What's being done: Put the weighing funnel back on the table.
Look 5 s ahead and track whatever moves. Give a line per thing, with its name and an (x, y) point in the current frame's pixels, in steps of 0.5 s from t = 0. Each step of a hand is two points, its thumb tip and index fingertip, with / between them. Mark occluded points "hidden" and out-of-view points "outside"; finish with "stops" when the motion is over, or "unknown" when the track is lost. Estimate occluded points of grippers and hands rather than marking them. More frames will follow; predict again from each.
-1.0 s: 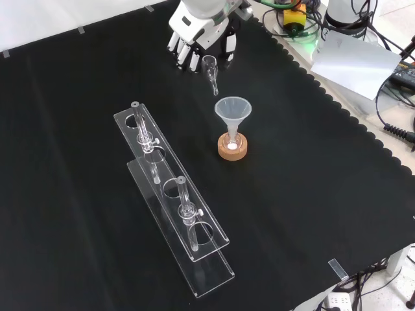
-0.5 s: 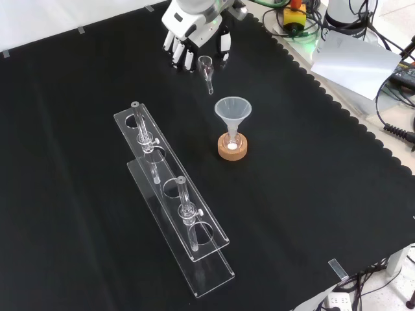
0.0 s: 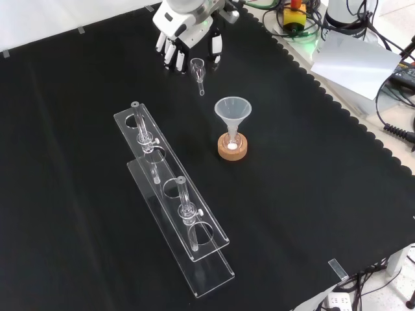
glass weighing funnel: (198, 74) (193, 80) (186, 90) (180, 98) (179, 106) (180, 114) (182, 120) (183, 125) (184, 128) stops
five-fingered robot hand: (214, 69)/(184, 73) (208, 75)/(178, 80) (201, 85)/(172, 89) (195, 93)/(166, 97) (193, 101)/(165, 105) (194, 109)/(167, 114) (196, 116)/(168, 121) (197, 120)/(169, 126) (197, 122)/(170, 129) stops

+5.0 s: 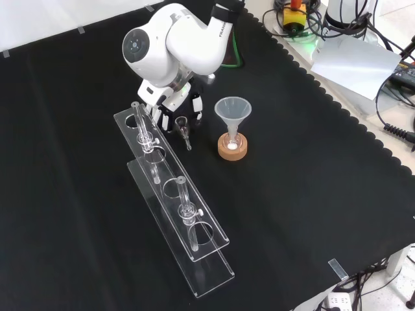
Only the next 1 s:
five-fingered robot hand: (198, 124)/(171, 132) (198, 122)/(159, 130) (199, 109)/(156, 116)

